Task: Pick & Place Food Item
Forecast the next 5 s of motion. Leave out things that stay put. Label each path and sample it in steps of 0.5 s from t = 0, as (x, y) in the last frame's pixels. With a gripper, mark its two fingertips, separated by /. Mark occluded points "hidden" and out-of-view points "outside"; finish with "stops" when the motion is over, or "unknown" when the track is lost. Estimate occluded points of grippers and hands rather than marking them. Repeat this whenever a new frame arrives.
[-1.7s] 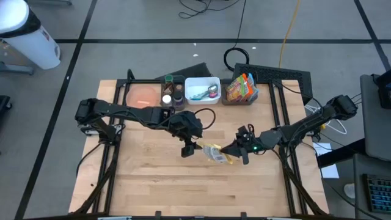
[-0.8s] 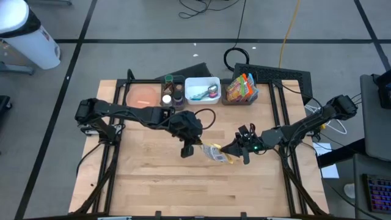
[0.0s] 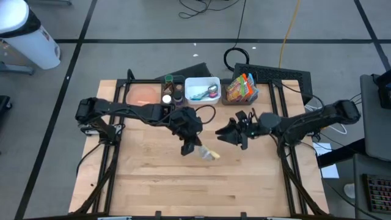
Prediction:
yellow snack pouch: (208, 153) (211, 138) (212, 133) (213, 130) (213, 129) (213, 129) (213, 128) (214, 114) (221, 88) (225, 83) (229, 80)
robot's left gripper: (202, 145)/(202, 145) (209, 132)/(209, 132) (212, 128)/(212, 128) (212, 125)/(212, 125) (211, 124)/(211, 124) (210, 123)/(210, 123) (213, 115)/(213, 117) (209, 99)/(211, 102) (198, 75)/(201, 77) (193, 71)/(194, 76) (192, 74)/(192, 79)
robot's right gripper: (218, 137)/(216, 133) (218, 133)/(217, 126) (216, 130)/(215, 124) (215, 128)/(214, 125) (215, 125)/(215, 124) (215, 125)/(215, 124) (215, 124)/(215, 124) (215, 111)/(215, 111) (224, 85)/(224, 85) (232, 76)/(232, 76) (230, 77)/(230, 77)

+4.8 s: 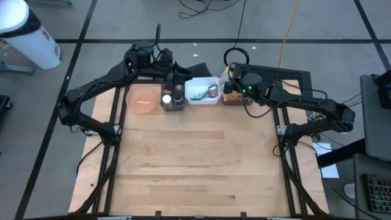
yellow snack pouch: (228, 79) (231, 80) (233, 80) (234, 80) (233, 80) (231, 82) (230, 83) (229, 85) stops
robot's left gripper: (192, 73)/(192, 78) (192, 74)/(192, 79) (192, 74)/(192, 79) (192, 74)/(192, 79) (192, 74)/(192, 79) (192, 74)/(192, 79) (192, 74)/(192, 79) (192, 74)/(192, 79) (192, 74)/(193, 79) (192, 74)/(192, 79) (178, 66)/(178, 70)
robot's right gripper: (229, 78)/(229, 78) (232, 76)/(232, 76) (235, 81)/(235, 81) (235, 81)/(235, 81) (235, 79)/(235, 79) (229, 83)/(229, 83) (229, 83)/(229, 83) (228, 88)/(228, 88) (228, 87)/(228, 87) (224, 85)/(227, 85) (230, 74)/(234, 73)

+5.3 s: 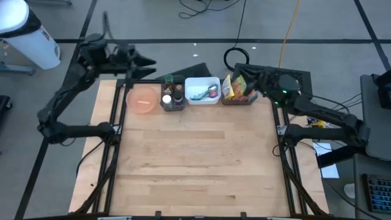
robot's left gripper: (158, 62)/(158, 69) (137, 78)/(137, 84) (119, 92)/(120, 96) (136, 98)/(135, 101) (147, 106)/(147, 109) (150, 106)/(152, 111) (150, 106)/(154, 111) (155, 115)/(157, 121) stops
robot's right gripper: (239, 70)/(241, 69) (248, 85)/(249, 85) (251, 102)/(251, 102) (253, 120)/(253, 120) (249, 136)/(249, 136) (244, 135)/(244, 135) (241, 129)/(241, 129) stops

